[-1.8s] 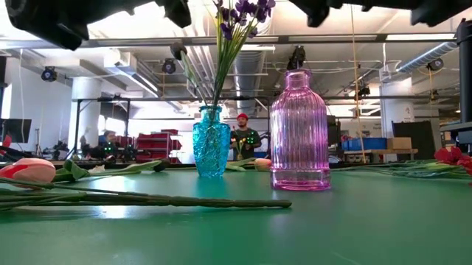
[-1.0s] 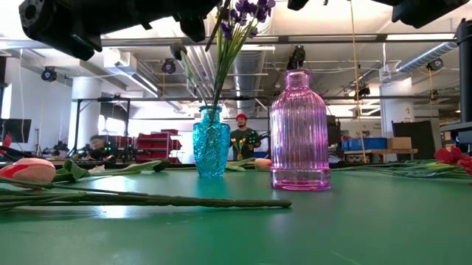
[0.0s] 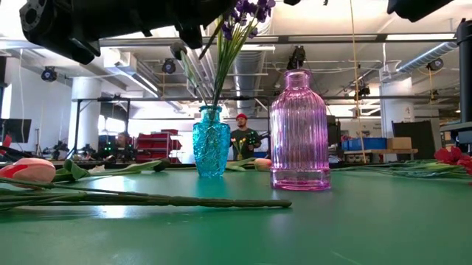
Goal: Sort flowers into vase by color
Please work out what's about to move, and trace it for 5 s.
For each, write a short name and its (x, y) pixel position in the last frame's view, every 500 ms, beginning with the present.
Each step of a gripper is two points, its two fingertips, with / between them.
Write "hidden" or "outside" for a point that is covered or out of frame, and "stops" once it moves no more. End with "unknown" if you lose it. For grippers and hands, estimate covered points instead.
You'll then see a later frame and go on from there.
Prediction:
pink flower bunch: (214, 31) (238, 19) (259, 18) (279, 24) (299, 29) (297, 55) (296, 60) stops
robot's left gripper: outside outside (232, 10)/outside (213, 6)/outside (207, 10)/outside (200, 22)/outside (186, 47)/(182, 26) (136, 79)/(132, 69) (86, 106)/(84, 104) (84, 130)/(85, 128) (108, 146)/(114, 147)
robot's right gripper: outside outside outside outside outside (286, 4)/(280, 17) (307, 26)/(297, 42) (332, 22)/(321, 40) (342, 12)/(330, 33) stops

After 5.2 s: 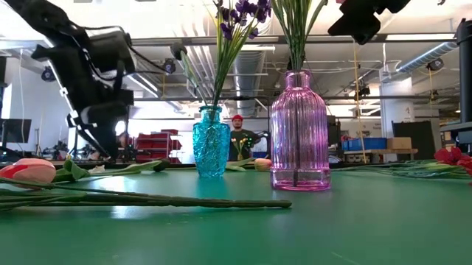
dark tulip: (133, 169) (133, 169) (134, 169) (140, 142) (145, 95) (148, 48) (151, 26) (178, 26) (197, 30) (208, 39) (207, 43)
robot's left gripper: (108, 156)/(114, 157) (110, 171)/(117, 175) (108, 175)/(109, 176) (125, 145)/(125, 145) (149, 88)/(149, 88) (155, 37)/(155, 37) outside outside outside (211, 17)/(211, 17) (210, 23)/(210, 23)
robot's right gripper: (341, 13)/(331, 33) (340, 12)/(330, 33) (340, 12)/(330, 32) (340, 12)/(330, 33) (340, 12)/(329, 32) (338, 9)/(327, 29) (337, 8)/(327, 29) (330, 3)/(321, 24) (330, 3)/(321, 24) (331, 5)/(321, 25) (331, 7)/(322, 27)

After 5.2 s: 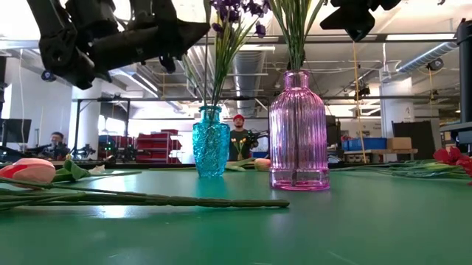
dark tulip: (206, 43) (206, 44) (206, 45) (206, 45) (204, 48) (195, 59) stops
robot's left gripper: (208, 28)/(208, 28) (207, 31)/(207, 31) (209, 20)/(209, 20) (206, 30)/(206, 30) (207, 35)/(208, 33) (198, 58)/(199, 49) (184, 85)/(184, 72) (165, 111)/(161, 89) (156, 141)/(156, 115) (154, 155)/(157, 128) (169, 125)/(171, 90)
robot's right gripper: (331, 7)/(322, 27) (328, 1)/(320, 23) (326, 4)/(318, 24) (326, 4)/(319, 24) (326, 4)/(319, 24) (326, 4)/(319, 24) (359, 23)/(357, 44) (417, 61)/(428, 73) (445, 67)/(458, 80) (446, 80)/(462, 90) (445, 100)/(461, 107)

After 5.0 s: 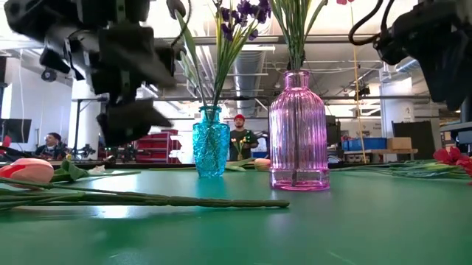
robot's left gripper: (169, 125)/(171, 90) (104, 128)/(104, 109) (20, 98)/outside outside outside outside outside outside outside outside outside
robot's right gripper: (445, 100)/(461, 107) (441, 118)/(455, 119) outside outside outside (440, 14)/(374, 63) (196, 51)/(209, 80) (10, 20)/(82, 57) outside/(60, 135) outside/(72, 165) outside/(75, 196)

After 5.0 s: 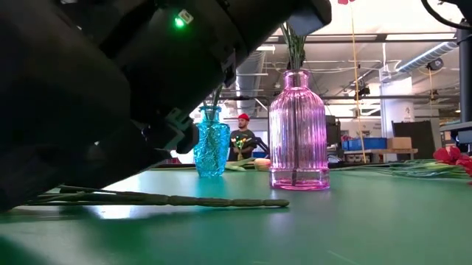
flower bunch with thick green stem: (111, 199) (111, 199) (116, 140) (121, 80) (125, 33) hidden hidden hidden hidden hidden hidden
robot's right gripper: outside/(75, 196) (22, 226)/(78, 211) (49, 217)/(51, 216) (83, 136)/(85, 136) outside outside outside outside outside outside outside

